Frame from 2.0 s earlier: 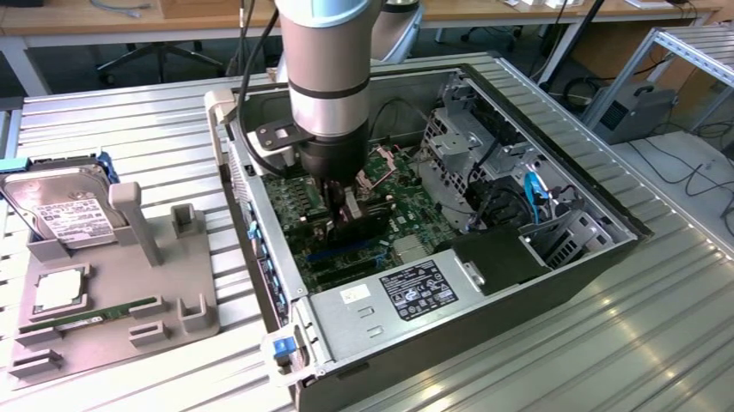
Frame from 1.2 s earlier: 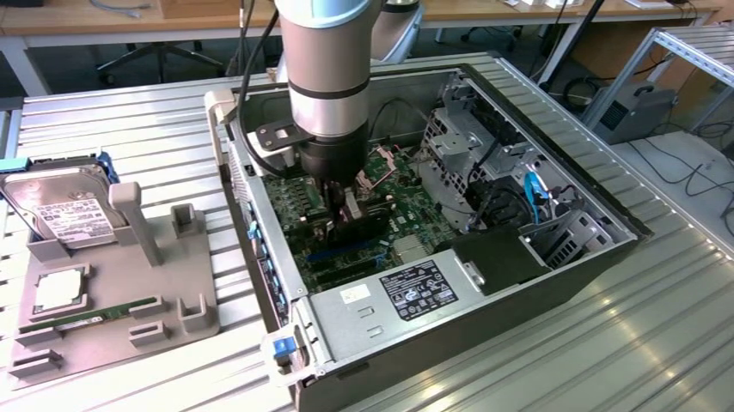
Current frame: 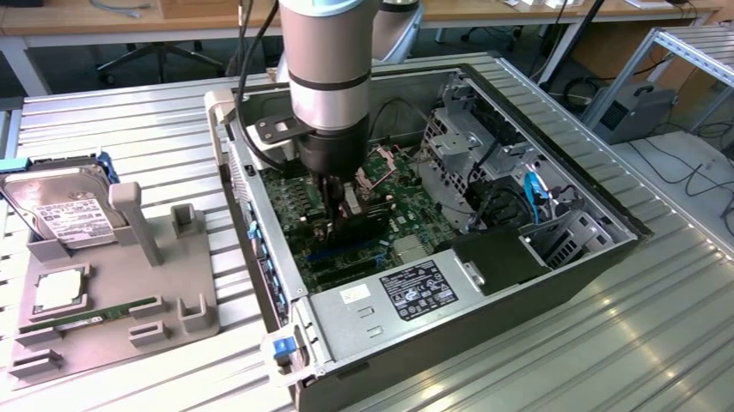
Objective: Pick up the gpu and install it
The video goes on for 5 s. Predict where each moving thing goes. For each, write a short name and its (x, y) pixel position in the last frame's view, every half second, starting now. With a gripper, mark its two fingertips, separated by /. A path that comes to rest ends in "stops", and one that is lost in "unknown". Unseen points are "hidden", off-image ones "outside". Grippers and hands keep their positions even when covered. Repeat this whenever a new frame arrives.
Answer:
gripper: (335, 221)/(342, 234) (335, 211)/(343, 224) (338, 202)/(343, 211) (352, 204)/(352, 204) (359, 202)/(359, 202) (365, 200)/(366, 201) (366, 200)/(366, 201) (364, 201)/(364, 201) (355, 205)/(355, 205) (343, 210)/(344, 210) (333, 214)/(333, 215)

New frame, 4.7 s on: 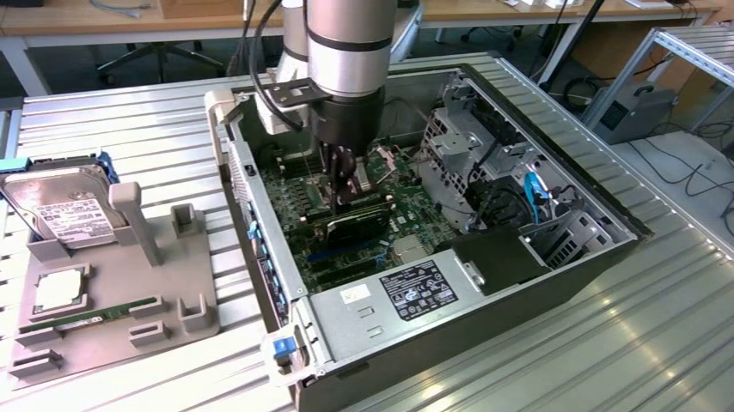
gripper: (338, 212)/(339, 213) (329, 216)/(329, 216) (323, 219)/(323, 219) (319, 223)/(319, 223) (317, 224)/(317, 225) (316, 225)/(317, 225) (317, 226)/(317, 227) (317, 225)/(317, 225) (334, 217)/(334, 217) (350, 213)/(350, 213) (359, 211)/(359, 211)

